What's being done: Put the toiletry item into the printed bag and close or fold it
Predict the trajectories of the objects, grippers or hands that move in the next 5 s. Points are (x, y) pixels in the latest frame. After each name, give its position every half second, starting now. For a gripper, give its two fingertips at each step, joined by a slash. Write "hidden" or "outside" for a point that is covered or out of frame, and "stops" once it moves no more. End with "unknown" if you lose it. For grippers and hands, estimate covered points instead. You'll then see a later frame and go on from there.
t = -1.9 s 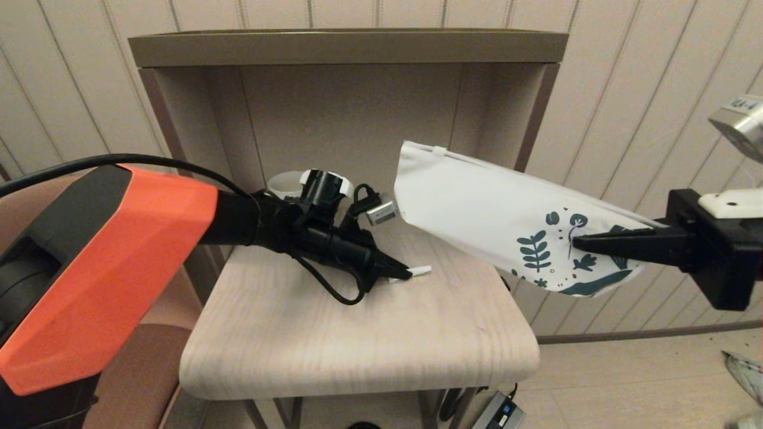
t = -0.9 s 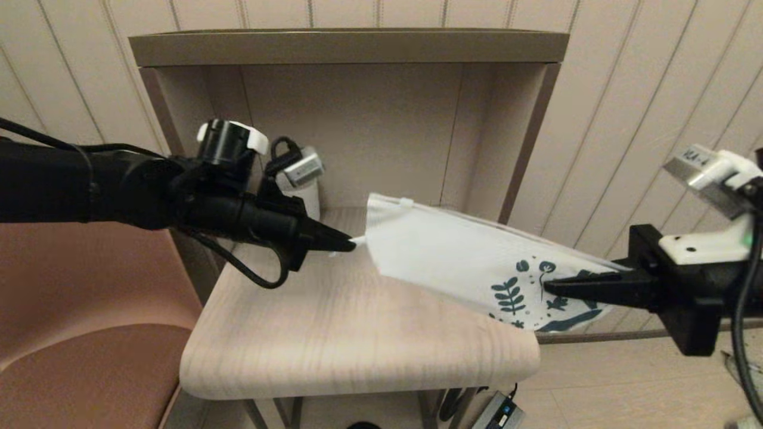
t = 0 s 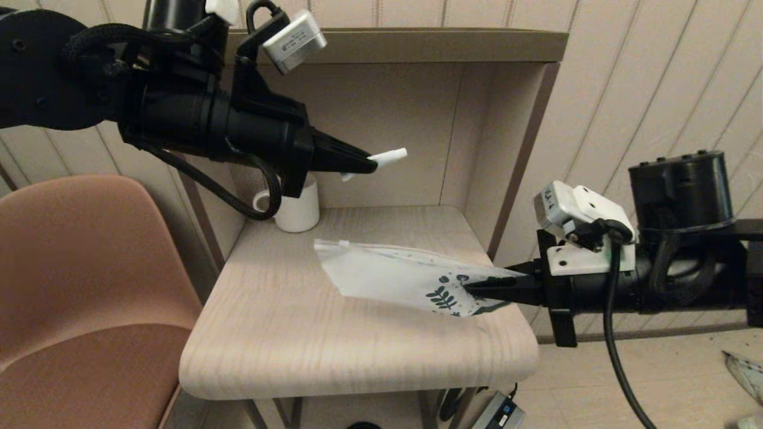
white zip bag with leaf print: (416, 276) (410, 276) (405, 275) (406, 285) (407, 288) (404, 288) (408, 290) (411, 292) (407, 285) (398, 271) (390, 265)
small white toothbrush: (374, 163) (384, 196) (393, 229) (406, 237) (416, 248) (422, 250) (420, 261) (418, 272) (411, 258) (398, 228) (399, 226)
robot's left gripper: (370, 159)/(371, 160) (377, 213)/(377, 214) (390, 232)/(391, 234) (404, 233)/(405, 235) (411, 249)/(412, 251) (417, 248)/(418, 250) (418, 264)/(418, 266) (416, 271)/(417, 273) (408, 242)/(408, 244) (397, 225)/(397, 227) (397, 225)/(397, 226)
robot's right gripper: (467, 290)/(468, 288) (459, 280)/(460, 278) (457, 283)/(458, 281) (454, 296)/(454, 294) (452, 296)/(453, 294) (449, 297)/(449, 295) (447, 297)/(447, 295) (446, 299)/(446, 297) (444, 307)/(445, 304) (440, 287)/(440, 285) (436, 265)/(437, 263)

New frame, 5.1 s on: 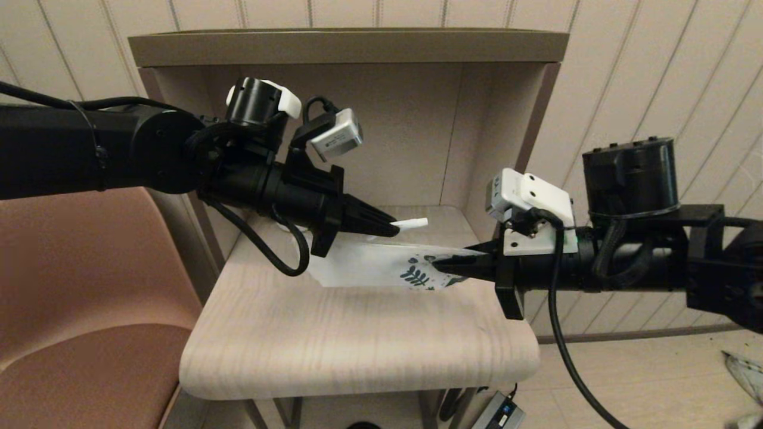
white zip bag with leaf print: (389, 265) (392, 267) (387, 270) (387, 271) (388, 274) (388, 277) (386, 278) (387, 278) (387, 281) stops
small white toothbrush: (399, 226) (396, 235) (399, 226) (399, 235) (398, 249) (397, 262) (397, 271) (397, 270) (392, 268) (378, 241) (376, 249)
robot's left gripper: (397, 224)/(398, 225) (394, 236)/(394, 237) (397, 224)/(397, 226) (397, 232)/(397, 234) (398, 248)/(398, 250) (395, 257)/(395, 259) (396, 266)/(396, 268) (393, 266)/(393, 267) (391, 266)/(391, 268) (374, 235)/(374, 236) (375, 247)/(375, 249)
robot's right gripper: (435, 267)/(436, 265) (432, 271)/(432, 269) (430, 275)/(431, 272) (429, 276)/(430, 274) (429, 276)/(429, 274) (428, 275)/(429, 273) (427, 276)/(428, 274) (428, 277)/(429, 275) (430, 278)/(430, 276) stops

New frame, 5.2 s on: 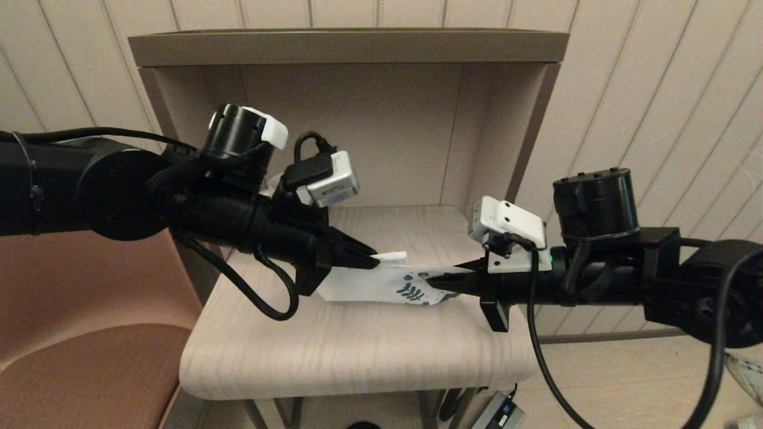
white zip bag with leaf print: (383, 282) (386, 279) (386, 263) (389, 258) (392, 253) (389, 258) (389, 261) (390, 261) (396, 255) (403, 254) (407, 255)
small white toothbrush: (378, 257) (380, 255) (373, 244) (368, 231) (363, 217) (364, 253) (362, 254) (360, 253) (363, 257) (381, 253) (395, 252)
robot's left gripper: (378, 255)/(379, 257) (381, 256)/(382, 258) (367, 235)/(367, 236) (354, 209)/(355, 211) (362, 211)/(363, 213) (362, 252)/(362, 254) (361, 252)/(361, 253) (358, 249)/(359, 250) (360, 253)/(361, 255) (378, 249)/(378, 251) (393, 249)/(394, 250)
robot's right gripper: (429, 284)/(430, 281) (428, 287)/(429, 285) (430, 257)/(431, 255) (434, 236)/(435, 234) (432, 262)/(433, 260) (429, 268)/(431, 266) stops

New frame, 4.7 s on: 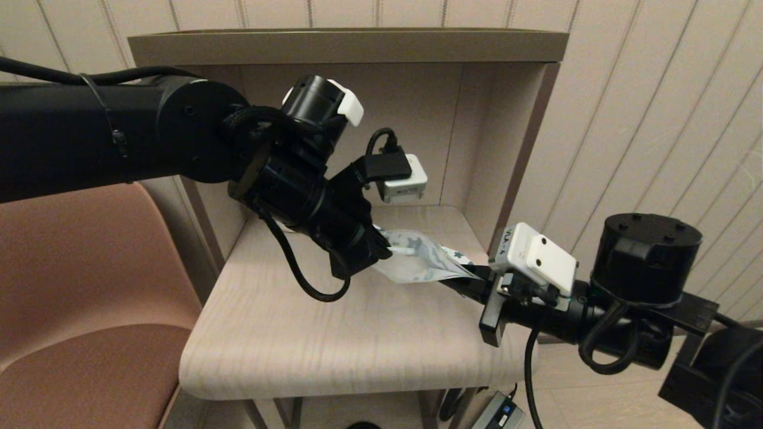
white zip bag with leaf print: (405, 255) (408, 255) (405, 250) (384, 253) (376, 258) (386, 246) (386, 223) (394, 233) (409, 238) (411, 265) (412, 273)
robot's left gripper: (390, 246)/(390, 248) (393, 244)/(396, 255) (389, 223)/(403, 267) (390, 190)/(407, 225) (360, 168)/(361, 169) (325, 209)/(326, 210) (316, 182)/(317, 183) (274, 165)/(275, 165) (273, 186)/(273, 187) (303, 221)/(303, 222) (293, 206)/(292, 217)
robot's right gripper: (430, 276)/(431, 273) (431, 273)/(432, 270) (431, 272)/(432, 269) (430, 270)/(431, 268) (428, 274)/(429, 272) (432, 255)/(433, 254) (429, 234)/(430, 233) (439, 244)/(440, 243) (447, 249)/(448, 249) (453, 279)/(454, 278) (458, 279)/(458, 278)

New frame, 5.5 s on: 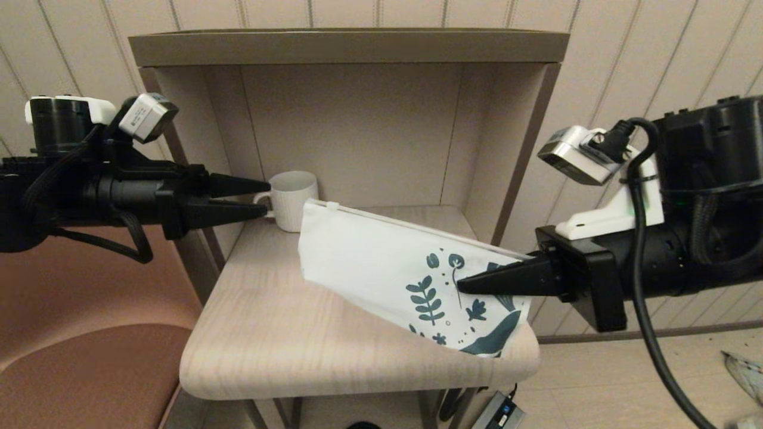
white zip bag with leaf print: (412, 276) (402, 309) (397, 303) (391, 296) (385, 291) (375, 267) (371, 256) (371, 252) (373, 253) (377, 261) (379, 266)
robot's left gripper: (269, 184)/(265, 206) (303, 209)/(295, 236) (329, 220)/(320, 258) (327, 223)/(318, 262) (335, 229)/(325, 271) (338, 231)/(327, 274) (343, 236)/(332, 283) (339, 231)/(330, 276) (337, 229)/(329, 272) (331, 222)/(324, 261) (331, 222)/(324, 260)
robot's right gripper: (458, 290)/(458, 289) (452, 324)/(451, 321) (442, 313)/(442, 311) (436, 310)/(436, 307) (429, 302)/(429, 300) (422, 274)/(422, 273) (413, 269)/(413, 268) (420, 255)/(420, 254) (422, 261)/(423, 259) (424, 271)/(424, 269) (421, 282)/(421, 280)

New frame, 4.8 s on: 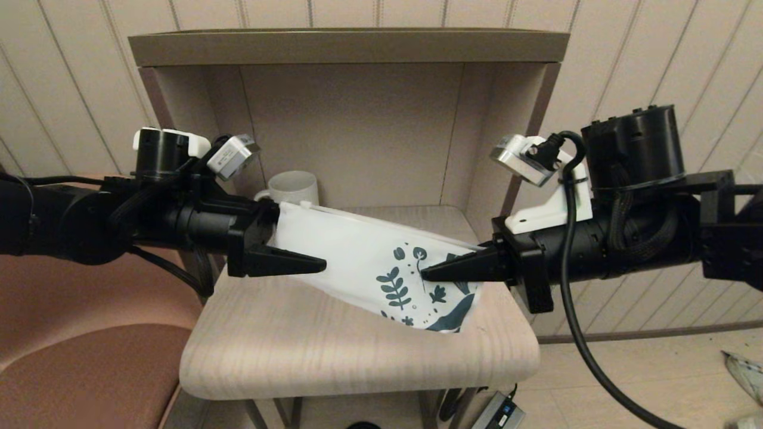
white zip bag with leaf print: (378, 265) (381, 268) (378, 265) (372, 258) (367, 251) (370, 245) (374, 252) (369, 252) (372, 258) (361, 258) (354, 253)
robot's left gripper: (331, 222)/(324, 260) (330, 228)/(325, 252) (328, 239)/(328, 240) (324, 229)/(324, 230) (324, 228)/(324, 229) (324, 227)/(324, 228) (324, 227)/(324, 228) (324, 228)/(324, 229) (331, 242)/(332, 243) (327, 241)/(327, 242) (318, 231)/(319, 232)
robot's right gripper: (422, 277)/(422, 276) (420, 284)/(420, 282) (417, 286)/(417, 284) (418, 268)/(418, 267) (412, 279)/(417, 261) (431, 245)/(431, 244) (430, 254)/(431, 253) (425, 273)/(430, 253) (424, 274)/(434, 239) (408, 228)/(424, 196) (345, 228)/(377, 192)

